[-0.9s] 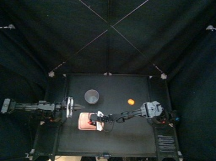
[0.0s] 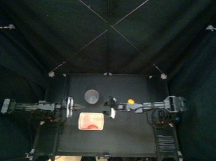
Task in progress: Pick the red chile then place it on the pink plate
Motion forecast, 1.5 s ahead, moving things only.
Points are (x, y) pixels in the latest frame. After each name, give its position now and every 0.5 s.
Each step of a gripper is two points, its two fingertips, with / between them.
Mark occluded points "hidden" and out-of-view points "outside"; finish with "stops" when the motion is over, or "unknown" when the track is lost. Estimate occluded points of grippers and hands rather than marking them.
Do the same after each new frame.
right gripper: (102, 106)/(103, 112) (121, 106)/(122, 112) (133, 106)/(133, 112) (133, 106)/(134, 113)

